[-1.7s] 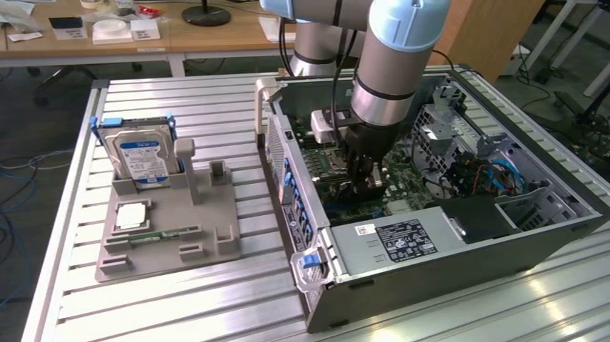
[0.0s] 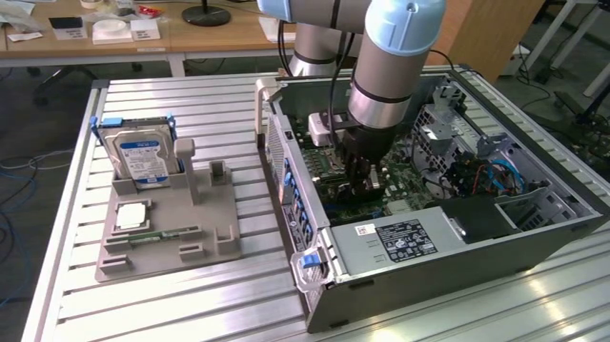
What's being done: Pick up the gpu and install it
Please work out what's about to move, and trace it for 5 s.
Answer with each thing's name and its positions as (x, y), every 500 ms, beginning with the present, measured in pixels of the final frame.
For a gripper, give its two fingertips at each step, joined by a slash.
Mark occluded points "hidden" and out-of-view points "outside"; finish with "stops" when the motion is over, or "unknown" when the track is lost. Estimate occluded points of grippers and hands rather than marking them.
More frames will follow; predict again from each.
gripper: (348, 189)/(351, 196) (348, 189)/(351, 196) (348, 189)/(351, 196) (346, 184)/(353, 201) (345, 181)/(354, 203) (345, 179)/(354, 203) (346, 176)/(356, 200) (348, 170)/(358, 194) (350, 165)/(360, 189) (352, 158)/(362, 183) (354, 152)/(365, 176)

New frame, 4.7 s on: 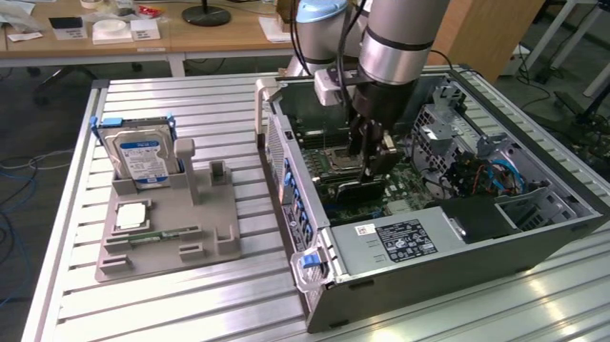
gripper: (353, 155)/(363, 180) (354, 150)/(365, 174) (355, 149)/(366, 173) (355, 149)/(366, 173) (355, 149)/(366, 173) (356, 153)/(364, 170) (358, 158)/(361, 166) (359, 162)/(360, 162) stops

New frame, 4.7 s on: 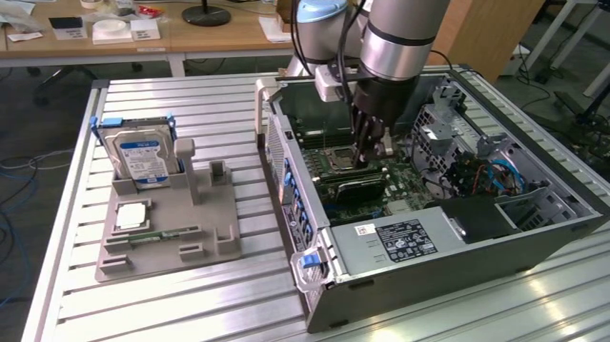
gripper: (358, 165)/(359, 165) (359, 166)/(359, 167) (358, 170)/(358, 170) (356, 170)/(357, 170) (355, 171)/(355, 171) (355, 173)/(355, 173) (354, 176)/(355, 176) stops

